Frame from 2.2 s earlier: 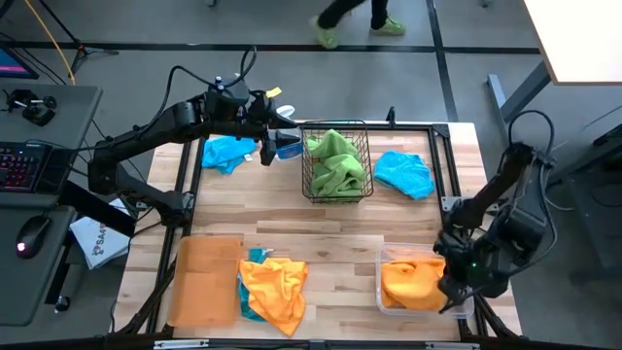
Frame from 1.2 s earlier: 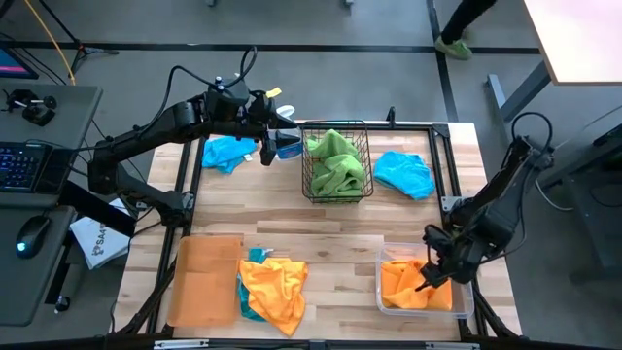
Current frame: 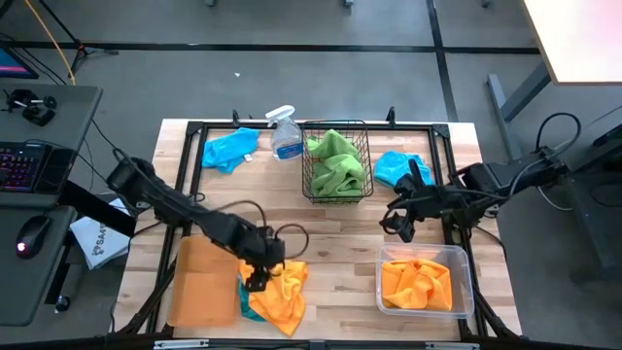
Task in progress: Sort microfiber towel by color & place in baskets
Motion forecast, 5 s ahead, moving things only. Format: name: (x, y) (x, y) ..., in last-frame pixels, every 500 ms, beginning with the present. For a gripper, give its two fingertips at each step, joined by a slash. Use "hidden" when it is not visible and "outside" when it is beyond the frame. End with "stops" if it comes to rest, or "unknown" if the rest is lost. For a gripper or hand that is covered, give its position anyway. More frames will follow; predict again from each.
orange microfiber towel: (276, 292) (281, 287) (308, 238) (340, 182) (342, 193) (349, 196) (380, 222) (412, 248) (435, 269) (430, 270) (425, 272)
robot's left gripper: (273, 259)/(271, 277) (271, 263)/(271, 272) (303, 207)/(303, 207) (333, 166)/(333, 166) (351, 169)/(351, 169) (351, 167)/(351, 169) (297, 155)/(299, 167) (298, 159)/(302, 170) (299, 152)/(302, 163) stops
robot's right gripper: (380, 222)/(387, 207) (381, 222)/(389, 207) (376, 226)/(381, 210) (355, 190)/(362, 168) (345, 190)/(352, 166) (345, 177)/(346, 176) (396, 182)/(396, 182) (424, 258)/(424, 258) (427, 268)/(427, 268) (414, 285)/(414, 285) (409, 282)/(411, 282)

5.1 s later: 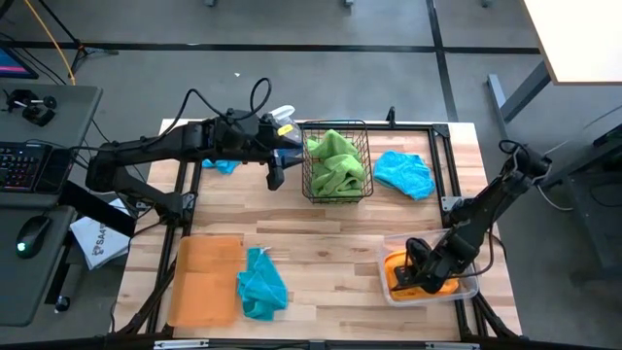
blue microfiber towel: (404, 174) (404, 174) (404, 174) (404, 174) (406, 175) (403, 169) (374, 145) (335, 138) (315, 148) (310, 153) (292, 150)
robot's left gripper: (301, 147)/(304, 159) (295, 151)/(298, 163) (296, 154)/(298, 166) (292, 155)/(294, 167) (293, 160)/(295, 171) (287, 162)/(289, 174) (301, 149)/(304, 161) (321, 154)/(323, 168) (323, 163)/(320, 180) (320, 154)/(317, 175) (315, 154)/(315, 156)
robot's right gripper: (408, 283)/(412, 282) (425, 289)/(437, 280) (408, 259)/(420, 251) (396, 183)/(411, 179) (396, 173)/(408, 178) (409, 183)/(411, 183) (390, 134)/(390, 134) (348, 140)/(348, 140) (314, 159)/(314, 159) (317, 170)/(317, 170) (319, 174)/(320, 164)

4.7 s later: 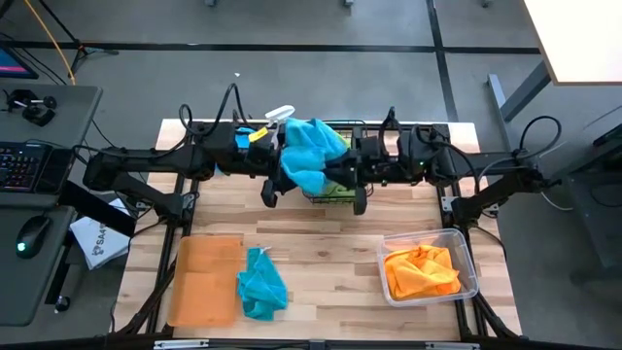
blue microfiber towel: (310, 154) (279, 148) (237, 214) (210, 277) (209, 278) (211, 282) stops
teal microfiber towel: (260, 286) (260, 286) (260, 286) (260, 286) (260, 286) (260, 286) (261, 287) (261, 288) (261, 289) (235, 283) (201, 275)
robot's left gripper: (320, 154)/(317, 174) (296, 140)/(296, 142) (240, 238)/(240, 240) (209, 283)/(209, 285) (194, 279)/(195, 293) (193, 273)/(193, 290) (244, 264)/(241, 281) (261, 271)/(257, 287) (267, 272)/(265, 289) (272, 269)/(272, 270) (212, 266)/(212, 266)
robot's right gripper: (316, 172)/(316, 171) (333, 166)/(335, 149) (344, 155)/(352, 136) (345, 152)/(354, 135) (345, 152)/(354, 135) (346, 154)/(355, 137) (346, 154)/(355, 138) (352, 159)/(361, 142) stops

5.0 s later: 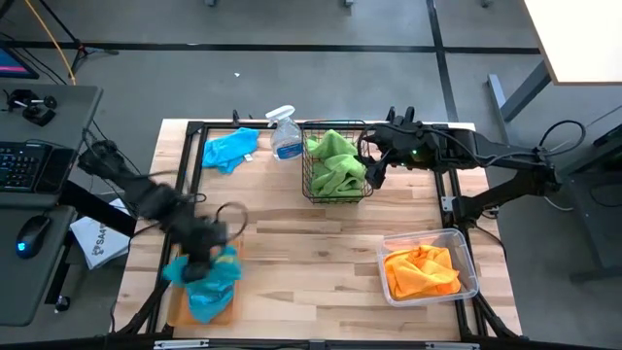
teal microfiber towel: (201, 275) (187, 281) (197, 280) (203, 280) stops
blue microfiber towel: (229, 150) (229, 150) (229, 150) (229, 150) (229, 150) (229, 150) (230, 152) (233, 154) (233, 176) (225, 235) (217, 295)
robot's left gripper: (212, 266)/(212, 266) (204, 276)/(204, 276) (214, 270)/(214, 271) (209, 269)/(208, 280) (239, 201)/(241, 218) (235, 154)/(246, 157) (219, 150)/(231, 153) (229, 163)/(230, 164) (228, 148)/(228, 148) (245, 213)/(245, 213) (201, 285)/(201, 285)

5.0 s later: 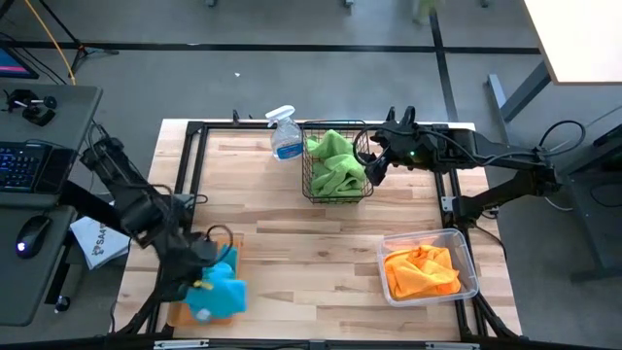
blue microfiber towel: (217, 295) (212, 290) (210, 288) stops
robot's left gripper: (201, 285)/(201, 285) (191, 254)/(191, 254) (205, 287)/(205, 287) (204, 283)/(204, 284) (212, 282)/(209, 288) (212, 265)/(205, 279) (278, 168)/(280, 179) (282, 168)/(282, 168) (266, 179)/(266, 179) (254, 183)/(254, 183) (254, 185)/(255, 185)
robot's right gripper: (359, 154)/(370, 139) (358, 153)/(370, 139) (358, 153)/(370, 139) (358, 153)/(370, 139) (358, 153)/(370, 139) (358, 153)/(370, 139) (359, 153)/(369, 139) (394, 163)/(395, 162) (401, 180)/(401, 180) (403, 184)/(403, 184) (396, 188)/(396, 188)

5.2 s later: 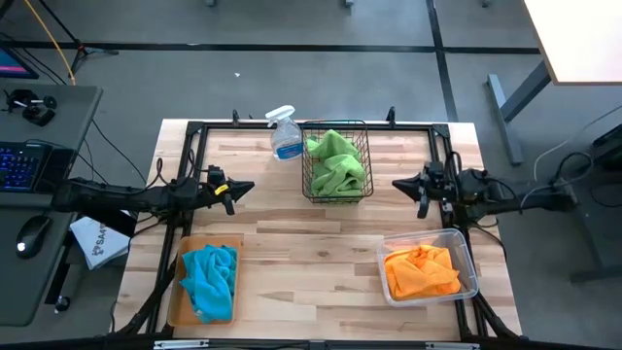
robot's left gripper: (255, 185)/(255, 185) (255, 185)/(255, 185) (255, 185)/(255, 185) (254, 185)/(254, 185) (239, 175)/(239, 175) (238, 174)/(238, 174) (241, 203)/(241, 203) stops
robot's right gripper: (392, 183)/(392, 183) (395, 188)/(395, 188) (391, 196)/(391, 196) stops

